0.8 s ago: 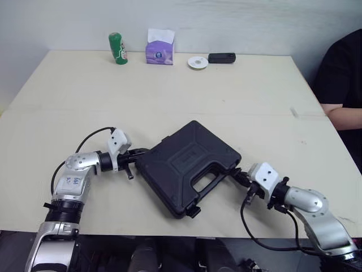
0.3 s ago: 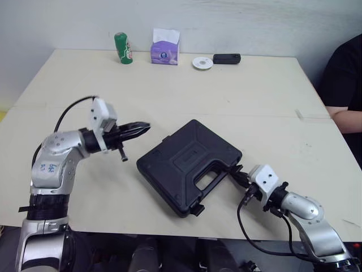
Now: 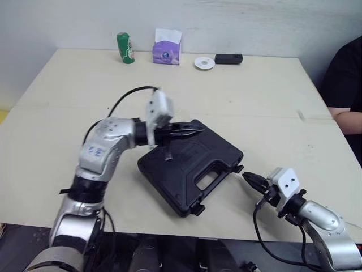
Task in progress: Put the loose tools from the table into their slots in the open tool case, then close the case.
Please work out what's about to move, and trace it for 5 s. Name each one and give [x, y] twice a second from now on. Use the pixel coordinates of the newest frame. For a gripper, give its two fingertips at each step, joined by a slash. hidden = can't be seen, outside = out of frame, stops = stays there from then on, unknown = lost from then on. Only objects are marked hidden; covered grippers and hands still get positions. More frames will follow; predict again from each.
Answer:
black plastic tool case: [189, 165] [188, 165] [186, 170] [185, 170] [185, 171] [184, 171] [182, 172] [182, 172] [183, 172] [185, 171] [188, 170]
left gripper: [204, 130]/[203, 127] [233, 151]/[232, 149] [230, 160]/[229, 158] [229, 160]/[229, 158] [229, 160]/[228, 158] [227, 160]/[227, 158] [226, 160]/[225, 158] [226, 160]/[225, 158] [221, 164]/[221, 161] [211, 177]/[211, 174] [204, 200]/[204, 197]
right gripper: [242, 176]/[244, 173] [243, 180]/[245, 177] [234, 175]/[235, 172] [236, 178]/[237, 175] [238, 181]/[240, 178] [235, 179]/[237, 176] [230, 174]/[232, 172] [223, 169]/[225, 167] [233, 175]/[235, 172] [234, 193]/[235, 190] [218, 218]/[219, 214]

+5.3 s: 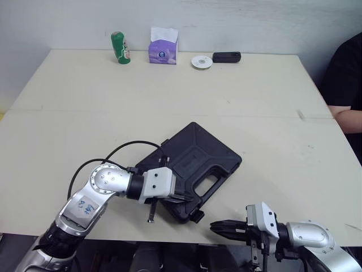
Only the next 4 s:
black plastic tool case: [187, 169] [185, 172] [184, 173] [181, 173] [177, 172] [176, 172] [178, 171] stops
left gripper: [193, 199]/[193, 197] [191, 202]/[191, 199] [189, 204]/[189, 200] [188, 204]/[188, 200] [188, 204]/[188, 201] [187, 203]/[187, 199] [178, 192]/[177, 188] [153, 183]/[148, 177] [83, 186]/[61, 167]
right gripper: [210, 228]/[210, 224] [201, 227]/[201, 224] [193, 225]/[194, 222] [189, 221]/[190, 217] [186, 219]/[186, 215] [183, 218]/[184, 214] [203, 210]/[203, 206] [233, 195]/[236, 186] [290, 160]/[304, 130]

